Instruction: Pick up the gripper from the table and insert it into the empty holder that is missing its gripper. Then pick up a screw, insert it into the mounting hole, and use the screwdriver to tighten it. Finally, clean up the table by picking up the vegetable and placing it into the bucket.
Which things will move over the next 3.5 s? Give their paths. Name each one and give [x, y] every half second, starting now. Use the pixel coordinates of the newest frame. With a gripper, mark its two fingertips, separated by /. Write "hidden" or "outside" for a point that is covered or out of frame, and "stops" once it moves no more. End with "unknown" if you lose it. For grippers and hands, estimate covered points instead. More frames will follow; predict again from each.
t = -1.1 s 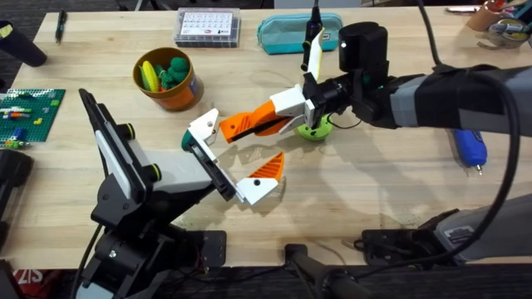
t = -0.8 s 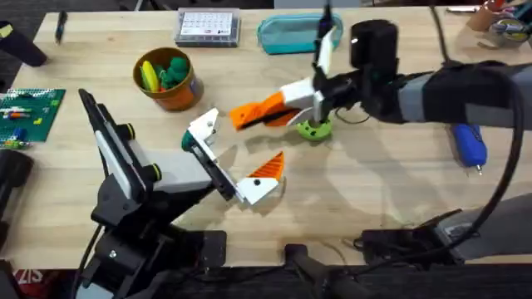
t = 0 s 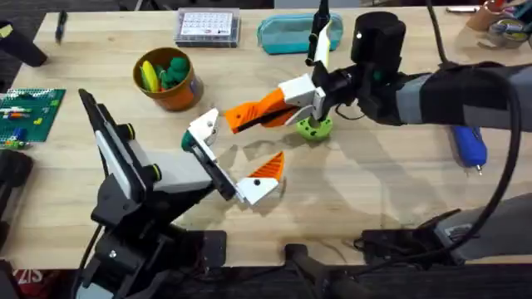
orange gripper finger: [252, 115] [243, 120] [229, 119] [221, 117] [227, 120] [227, 120] [229, 124] [230, 124]
robot's left gripper: [250, 118]/[282, 152] [250, 118]/[282, 152] [245, 115]/[279, 148] [238, 111]/[273, 140] [247, 117]/[280, 150] [247, 117]/[279, 149] [251, 119]/[283, 154] [252, 120]/[283, 156]
robot's right gripper: [260, 113]/[260, 113] [250, 117]/[250, 117] [232, 117]/[232, 117] [219, 115]/[219, 115] [225, 117]/[225, 117] [225, 118]/[225, 118] [223, 117]/[225, 122] [222, 114]/[226, 126]

